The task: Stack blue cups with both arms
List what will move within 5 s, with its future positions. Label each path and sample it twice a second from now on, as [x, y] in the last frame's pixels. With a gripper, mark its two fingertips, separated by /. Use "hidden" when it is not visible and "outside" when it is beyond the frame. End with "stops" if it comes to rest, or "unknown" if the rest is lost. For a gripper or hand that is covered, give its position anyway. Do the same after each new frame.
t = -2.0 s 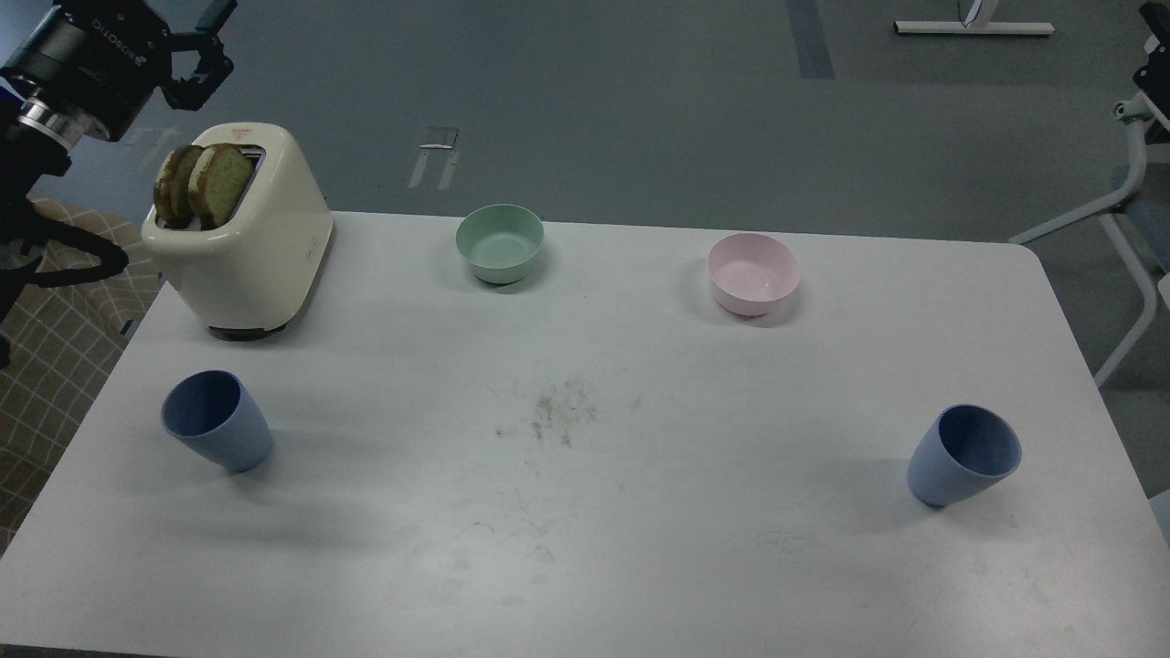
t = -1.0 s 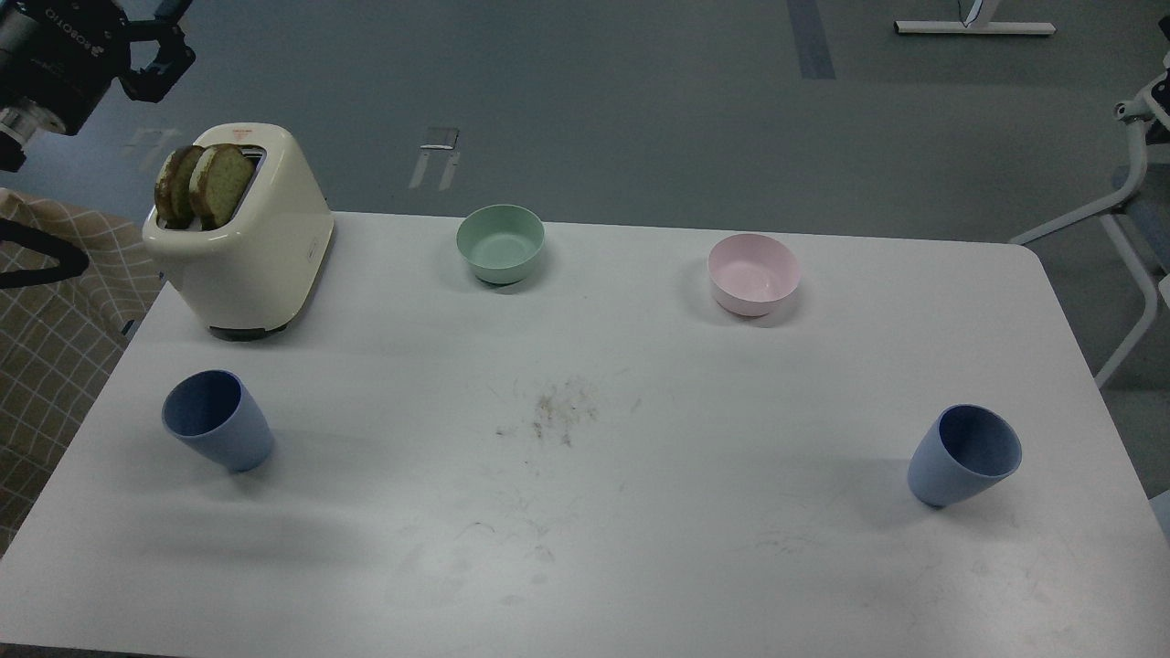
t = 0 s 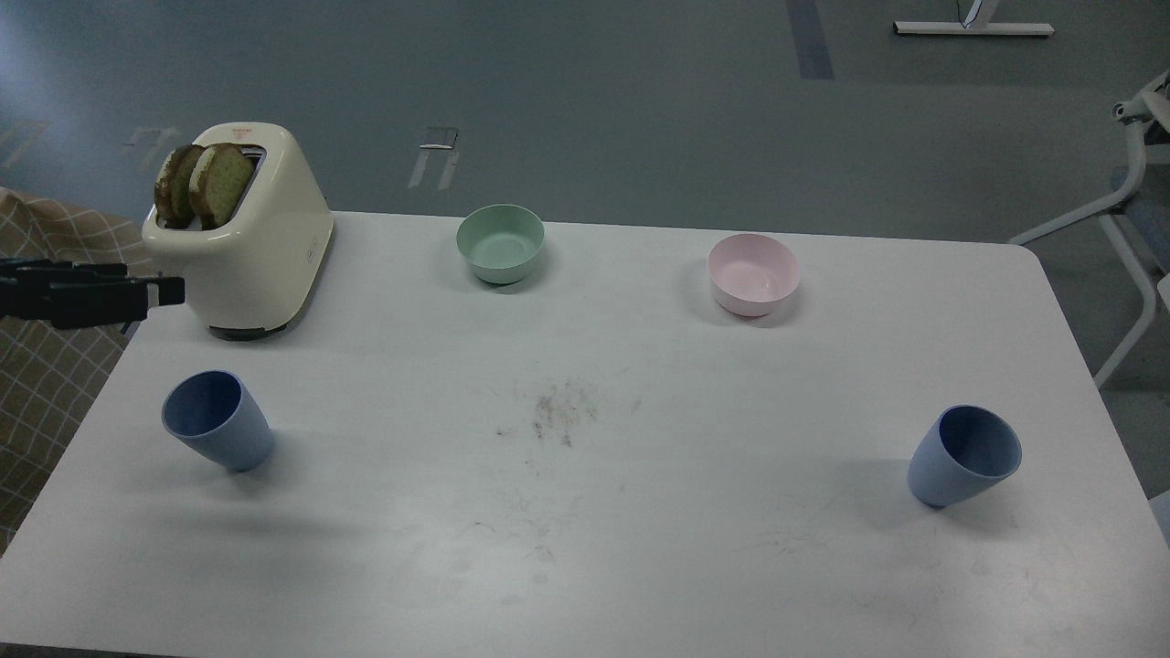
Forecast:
blue cup: [219, 420] [219, 420] [219, 420] [296, 402] [424, 371] [537, 346] [584, 371] stops
robot's left gripper: [181, 288]/[126, 276] [192, 377]/[146, 357] [201, 393]/[180, 385] [194, 392]/[194, 392] [324, 289]/[324, 289] [526, 311]/[526, 311] [573, 337]/[573, 337] [597, 350]/[566, 310] [607, 211]/[556, 200] outside outside
robot's right gripper: outside outside outside outside outside outside outside outside outside outside [1048, 296]/[1119, 294]

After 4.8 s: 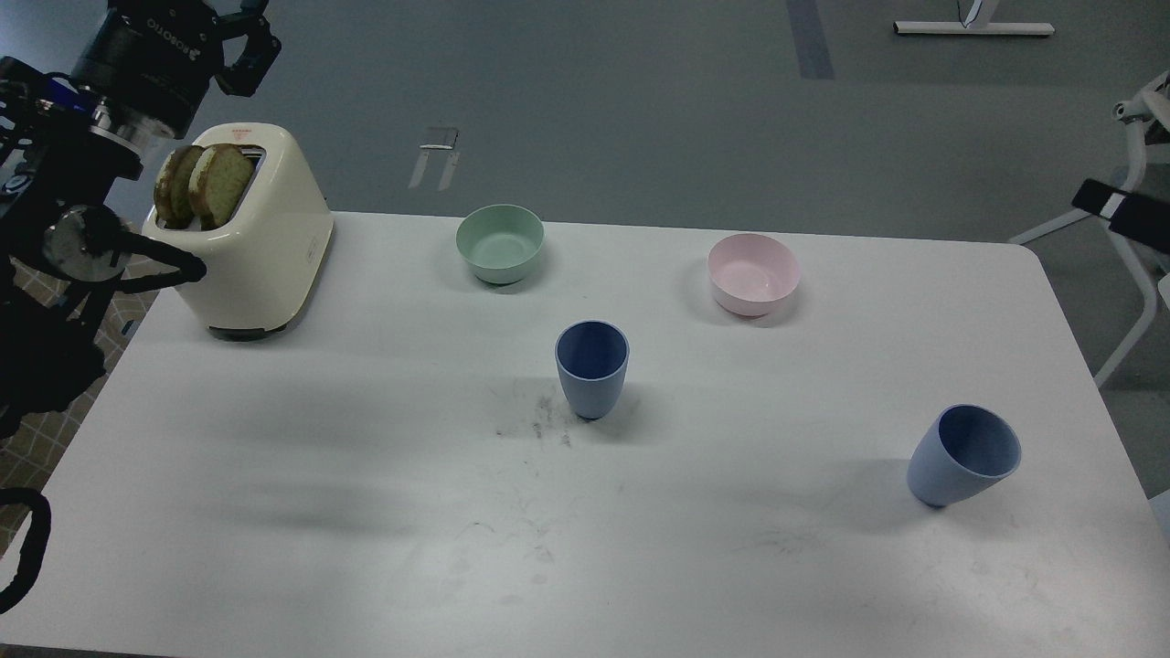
blue cup: [963, 455] [963, 455] [958, 454] [953, 454] [955, 426] [957, 272] [861, 169] [734, 205] [648, 278] [623, 296] [617, 309]
robot's left gripper: outside outside/[263, 11] outside/[269, 17] outside/[272, 19] outside/[260, 11] outside/[267, 4] stops
robot's right gripper: [1081, 193]/[1138, 211] [1001, 382]/[1071, 373] [964, 417]/[1013, 409] [972, 425]/[985, 423] [976, 424]/[976, 424] [1013, 273]/[1013, 273] [921, 97]/[921, 97] [764, 172]/[764, 172] [664, 239]/[664, 239] [632, 252]/[632, 252] [629, 279]/[629, 279]

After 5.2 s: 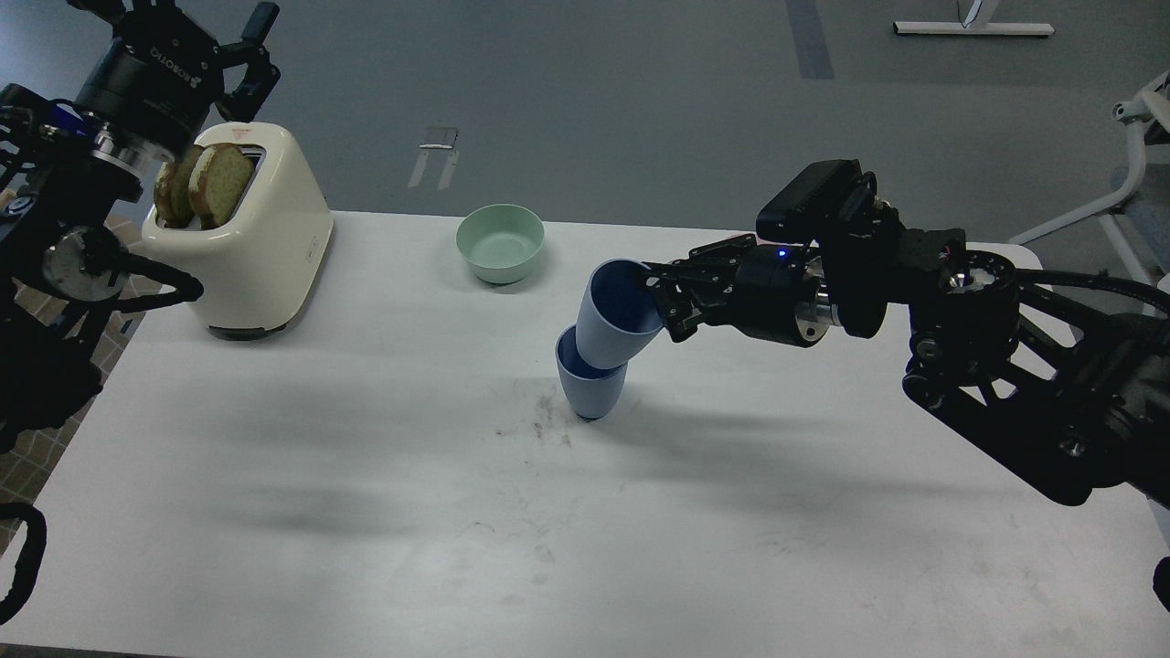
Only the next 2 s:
blue cup: [620, 313] [614, 316] [607, 320] [607, 333] [596, 347]
robot's right gripper: [633, 278]/[633, 278] [629, 280]/[629, 280] [622, 284]/[626, 281] [617, 288]/[627, 280] [598, 299]/[656, 255]

